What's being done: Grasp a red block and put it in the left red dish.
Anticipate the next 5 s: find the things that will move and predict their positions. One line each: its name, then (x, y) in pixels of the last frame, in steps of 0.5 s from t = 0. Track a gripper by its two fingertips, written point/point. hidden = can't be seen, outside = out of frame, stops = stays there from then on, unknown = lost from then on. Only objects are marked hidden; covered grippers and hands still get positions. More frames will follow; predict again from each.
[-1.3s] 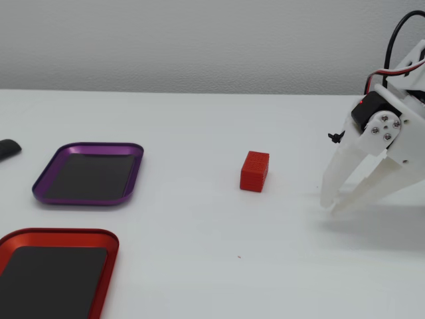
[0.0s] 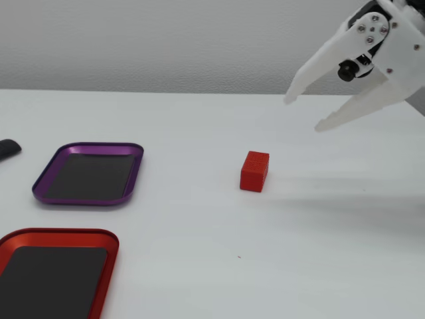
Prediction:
red block: (254, 171) (254, 171) (254, 171) (255, 165) (257, 130) (259, 96) (195, 146) (114, 217) (60, 265) (33, 281) (5, 292)
white robot gripper: (286, 102)/(317, 129) (257, 124)/(310, 149) (233, 147)/(303, 170) (230, 159)/(295, 180) (232, 121)/(284, 148) (235, 83)/(273, 115) (168, 134)/(212, 161) (84, 208)/(138, 226) (28, 257)/(88, 270) (23, 267)/(83, 283) (30, 200)/(104, 231)

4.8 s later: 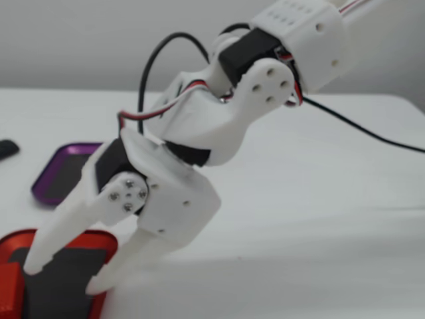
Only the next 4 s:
white robot gripper: (29, 272)/(89, 292) (96, 100)/(175, 148) (236, 3)/(291, 72) (292, 58)/(323, 120) (285, 177)/(324, 212) (310, 194)/(330, 213) (325, 205)/(333, 213) stops

